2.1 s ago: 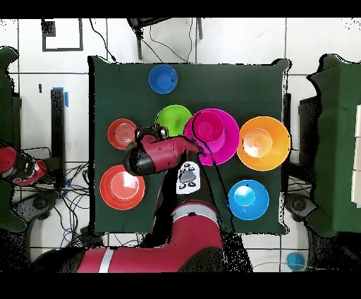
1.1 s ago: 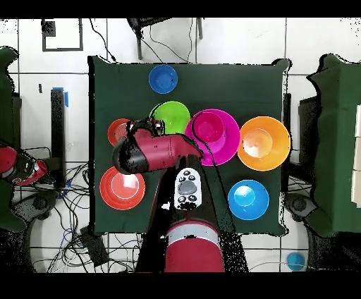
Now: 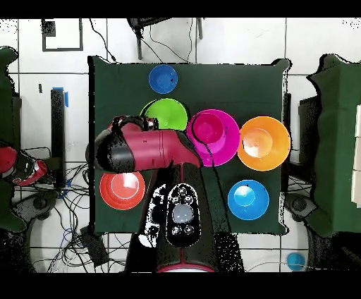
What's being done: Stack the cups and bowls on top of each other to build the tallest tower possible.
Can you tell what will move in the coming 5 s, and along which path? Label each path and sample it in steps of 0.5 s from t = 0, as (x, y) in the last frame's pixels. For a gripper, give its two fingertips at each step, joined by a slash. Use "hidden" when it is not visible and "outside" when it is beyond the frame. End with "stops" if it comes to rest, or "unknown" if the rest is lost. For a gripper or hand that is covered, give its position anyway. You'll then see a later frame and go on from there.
green bowl: (165, 121) (170, 127) (188, 126) (199, 124) (204, 124) (214, 125) (215, 131) (213, 133) (209, 132) (208, 132) (213, 132)
gripper: (142, 116)/(142, 116) (147, 121)/(147, 121) (166, 119)/(166, 119) (175, 115)/(175, 115) (179, 115)/(179, 115) (190, 115)/(190, 115) (196, 120)/(196, 120) (191, 131)/(191, 131) (188, 131)/(188, 131) (186, 132)/(186, 132) (193, 132)/(193, 132)

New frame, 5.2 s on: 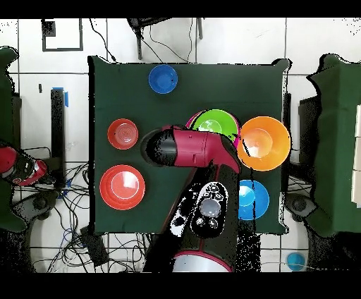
gripper: (194, 132)/(194, 132) (190, 132)/(198, 133) (188, 134)/(199, 137) (187, 135)/(198, 137) (184, 132)/(196, 134) (184, 129)/(196, 131) (178, 131)/(191, 135) (168, 117)/(181, 122) (166, 94)/(180, 99) (169, 85)/(182, 90) (176, 87)/(188, 92)

